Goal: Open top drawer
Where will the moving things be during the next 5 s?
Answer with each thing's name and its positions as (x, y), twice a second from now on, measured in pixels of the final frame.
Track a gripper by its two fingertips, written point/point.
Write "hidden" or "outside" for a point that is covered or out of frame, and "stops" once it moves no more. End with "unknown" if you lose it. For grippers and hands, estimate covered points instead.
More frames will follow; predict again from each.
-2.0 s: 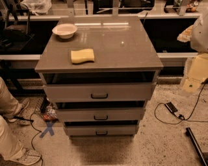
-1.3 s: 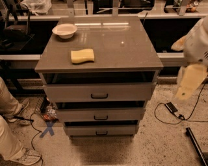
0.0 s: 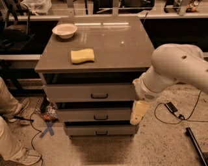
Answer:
gray drawer with black handle: (99, 86) (99, 86) (99, 86) (99, 86) (99, 87) (99, 89) (99, 90) stops
robot gripper with yellow fingers: (134, 124)/(133, 82) (130, 117)/(130, 81) (126, 111)/(127, 80) (121, 105)/(123, 80) (121, 99)/(123, 86) (123, 97)/(125, 91) (124, 100)/(125, 92) (124, 100)/(125, 92) (123, 102)/(125, 90) (123, 106)/(125, 87) (124, 112)/(125, 82)

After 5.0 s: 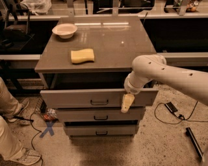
gray drawer with black handle: (99, 90) (99, 90) (99, 92) (99, 94) (99, 96) (99, 98) (99, 98) (99, 98) (99, 98) (99, 98) (99, 100)
robot gripper with yellow fingers: (124, 112)/(125, 82) (129, 115)/(128, 83) (130, 111)/(128, 90) (131, 108)/(130, 96) (132, 110)/(131, 100) (134, 113)/(132, 103) (134, 113)/(132, 103) (135, 117)/(132, 100) (139, 126)/(132, 93) (140, 127)/(134, 99) (139, 125)/(135, 106)

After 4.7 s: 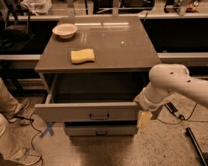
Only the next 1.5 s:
gray drawer with black handle: (99, 98) (99, 102) (99, 104) (99, 105)
robot gripper with yellow fingers: (140, 127)/(134, 101) (139, 123)/(136, 108) (142, 127)/(137, 106) (147, 135)/(139, 100)

